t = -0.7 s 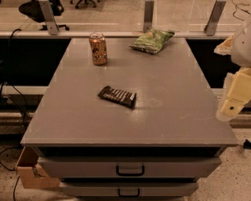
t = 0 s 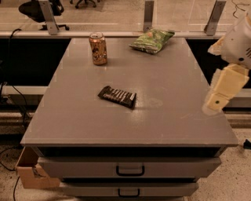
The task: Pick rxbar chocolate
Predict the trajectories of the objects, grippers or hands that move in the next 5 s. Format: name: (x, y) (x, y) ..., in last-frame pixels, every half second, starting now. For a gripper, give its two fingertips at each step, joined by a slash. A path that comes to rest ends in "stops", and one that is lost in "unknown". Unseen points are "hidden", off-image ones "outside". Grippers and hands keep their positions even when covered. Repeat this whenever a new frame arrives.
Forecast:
robot gripper: (208, 112)/(209, 51) (161, 105)/(174, 53) (146, 100)/(162, 51) (139, 104)/(154, 58) (133, 110)/(147, 65) (126, 113)/(138, 70) (119, 115)/(131, 73) (114, 117)/(125, 75) (112, 117)/(123, 78) (111, 114)/(122, 82) (113, 108)/(121, 88)

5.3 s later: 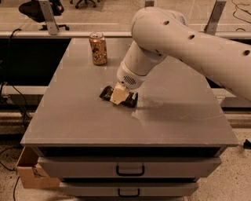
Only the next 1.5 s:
black chocolate rxbar: (119, 97) (122, 87) (124, 77) (125, 71)
robot gripper: (115, 104)/(120, 91) (119, 94)/(124, 82) (121, 84)/(126, 72) (122, 78)/(127, 66)

